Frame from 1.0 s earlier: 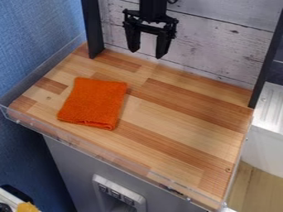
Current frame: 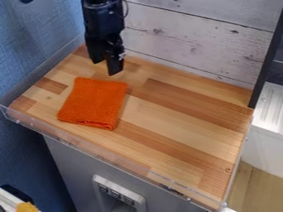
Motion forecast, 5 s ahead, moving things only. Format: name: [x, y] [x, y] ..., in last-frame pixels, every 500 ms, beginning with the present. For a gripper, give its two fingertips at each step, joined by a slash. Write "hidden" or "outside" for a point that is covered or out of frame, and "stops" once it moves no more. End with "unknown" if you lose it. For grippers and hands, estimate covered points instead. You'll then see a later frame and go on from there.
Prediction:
black robot gripper: [96, 63]/[112, 75] [87, 63]/[100, 77] [83, 67]/[91, 78] [89, 79]/[93, 84] [99, 91]/[102, 94] [103, 93]/[106, 96] [97, 100]/[100, 103] [109, 95]/[113, 97] [132, 85]/[136, 87] [145, 86]/[150, 87] [151, 89]/[156, 90]

